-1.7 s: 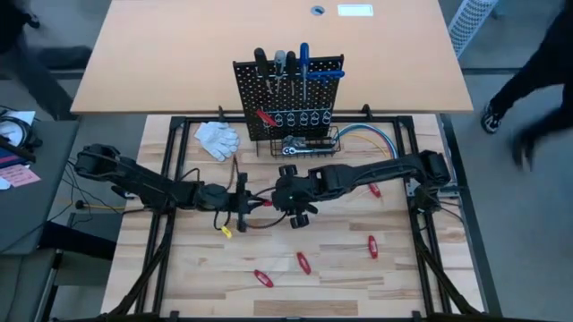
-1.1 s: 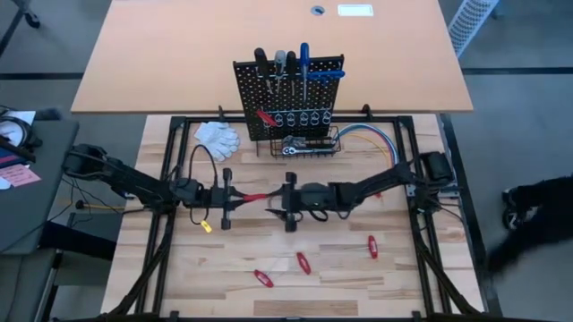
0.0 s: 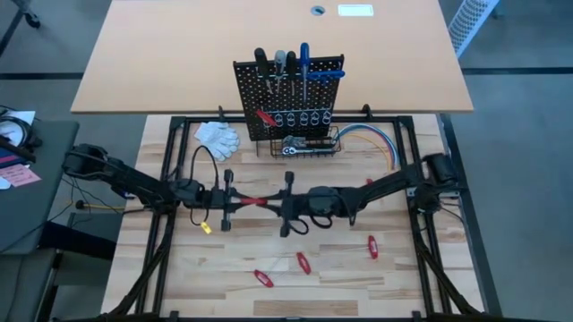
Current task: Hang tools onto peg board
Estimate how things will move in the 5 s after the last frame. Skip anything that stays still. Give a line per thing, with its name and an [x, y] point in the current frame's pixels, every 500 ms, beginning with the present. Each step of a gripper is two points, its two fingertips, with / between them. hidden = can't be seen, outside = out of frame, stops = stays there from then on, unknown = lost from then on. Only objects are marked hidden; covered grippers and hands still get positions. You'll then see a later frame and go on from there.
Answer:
red T-handle hex key: [254, 201] [265, 161] [276, 122] [278, 114] stops
red T-handle hex key: [265, 276] [265, 276] [265, 276] [265, 276] [265, 276] [264, 276] [261, 274] [258, 273] [263, 257] [268, 241] [266, 231]
robot's left gripper: [256, 200]/[256, 202] [255, 189]/[256, 199] [255, 189]/[256, 199] [255, 189]/[256, 199] [256, 198]/[256, 208] [254, 209]/[253, 219] [257, 213]/[255, 223] [254, 208]/[253, 217] [254, 227]/[251, 235] [268, 231]/[264, 243] [272, 233]/[271, 235]
robot's right gripper: [258, 201]/[258, 199] [283, 125]/[285, 123] [283, 116]/[284, 114] [284, 116]/[287, 111] [289, 149]/[294, 135] [308, 254]/[306, 240] [277, 265]/[271, 254] [272, 260]/[272, 259] [281, 231]/[281, 231] stops

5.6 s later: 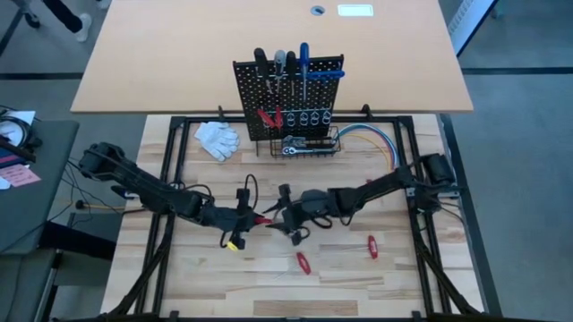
red T-handle hex key: [261, 221] [270, 209] [278, 197] [305, 133] [294, 112] [292, 108] [292, 113] stops
red T-handle hex key: [302, 264] [302, 264] [302, 264] [302, 264] [302, 264] [302, 264] [302, 264] [302, 264] [302, 264] hidden [281, 221]
robot's left gripper: [264, 219]/[264, 221] [265, 216]/[264, 218] [262, 210]/[262, 217] [260, 206]/[260, 217] [260, 206]/[260, 217] [260, 206]/[260, 217] [260, 206]/[260, 217] [260, 213]/[260, 224] [262, 217]/[261, 228] [262, 220]/[260, 231] [264, 223]/[262, 232]
robot's right gripper: [266, 227]/[263, 214] [265, 220]/[265, 212] [268, 210]/[268, 208] [315, 137]/[316, 136] [298, 114]/[299, 113] [297, 111]/[298, 109] [293, 120]/[300, 113] [304, 202]/[305, 187] [299, 272]/[294, 260] [295, 260]/[294, 258] [274, 224]/[274, 224]

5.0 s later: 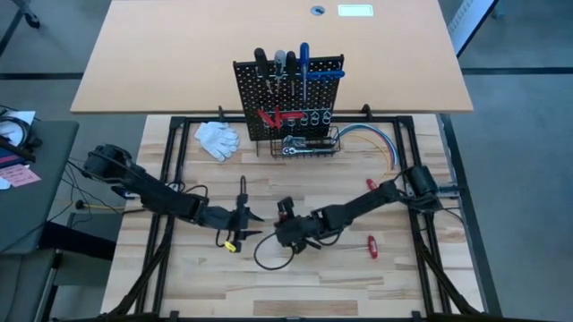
red T-handle hex key: [281, 221] [281, 221] [280, 222] [280, 222] [280, 223] [280, 224] [277, 213] [275, 210] [274, 207] [267, 204] [265, 201]
robot's left gripper: [264, 223]/[262, 232] [268, 227]/[266, 234] [266, 230]/[266, 230] [267, 228]/[267, 230] [262, 221]/[262, 229] [267, 223]/[267, 228] [267, 216]/[267, 216] [267, 209]/[267, 209] [266, 209]/[266, 209] [257, 202]/[257, 202] [256, 201]/[256, 201]
robot's right gripper: [274, 224]/[274, 224] [274, 225]/[274, 225] [273, 225]/[273, 225] [271, 225]/[271, 225] [289, 210]/[289, 208] [294, 211]/[294, 210] [290, 213]/[294, 203] [281, 218]/[285, 206] [273, 214]/[276, 205] [272, 217]/[275, 206] [260, 211]/[264, 201]

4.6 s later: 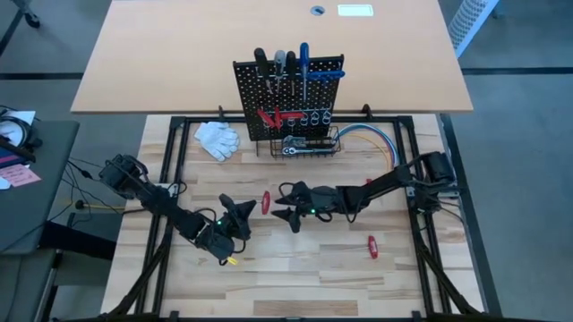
red T-handle hex key: [265, 203] [265, 200] [268, 209] [270, 214] [269, 211] [266, 206] [263, 211] [283, 177] [305, 121] [304, 117] [304, 116]
robot's left gripper: [256, 202]/[256, 202] [256, 201]/[256, 201] [262, 207]/[263, 211] [269, 216]/[269, 218] [269, 217]/[269, 217] [259, 207]/[259, 207] [256, 212]/[256, 212] [252, 201]/[253, 205] stops
robot's right gripper: [271, 214]/[275, 203] [259, 210]/[262, 201] [269, 207]/[270, 205] [269, 216]/[270, 214] [272, 220]/[273, 211] [268, 218]/[270, 206] [260, 216]/[261, 209] [293, 181]/[294, 179] [313, 121]/[315, 119] stops

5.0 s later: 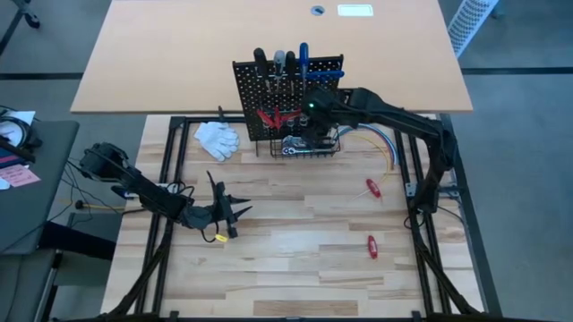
red T-handle hex key: [372, 189] [372, 189] [372, 189] hidden hidden hidden [266, 194] [259, 195] [264, 206] [267, 224] [269, 232]
robot's left gripper: [251, 201]/[253, 207] [251, 201]/[253, 207] [253, 206]/[254, 212] [257, 209]/[258, 214] [256, 209]/[257, 215] [257, 211]/[258, 217] [261, 207]/[262, 218] [251, 198]/[255, 208] [256, 206]/[256, 207] [260, 226]/[260, 226] [261, 231]/[261, 231]
robot's right gripper: [313, 121]/[315, 119] [312, 124]/[317, 115] [342, 179]/[346, 169] [375, 198]/[387, 190] [373, 195]/[383, 186] [348, 191]/[349, 190] [289, 199]/[289, 199] [282, 211]/[283, 205] [283, 214]/[285, 206] [278, 230]/[275, 215] [271, 237]/[267, 222]

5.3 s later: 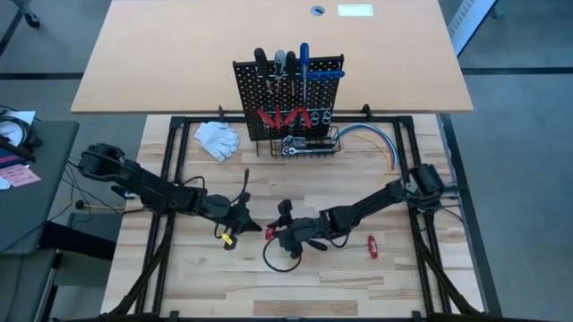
red T-handle hex key: [269, 233] [284, 221] hidden hidden hidden hidden hidden hidden hidden hidden hidden
robot's left gripper: [262, 230]/[262, 230] [254, 212]/[254, 219] [255, 213]/[255, 220] [255, 213]/[255, 220] [255, 213]/[255, 220] [255, 213]/[255, 220] [257, 213]/[257, 220] [261, 210]/[261, 218] [278, 203]/[278, 212] [285, 191]/[286, 199] [285, 187]/[286, 192]
robot's right gripper: [269, 233]/[267, 226] [303, 184]/[305, 181] [328, 129]/[330, 126] [324, 132]/[326, 129] [331, 123]/[333, 120] [330, 122]/[332, 119] [331, 121]/[332, 118] [338, 122]/[340, 119] [327, 150]/[328, 147] [301, 191]/[301, 187] [295, 192]/[294, 188]

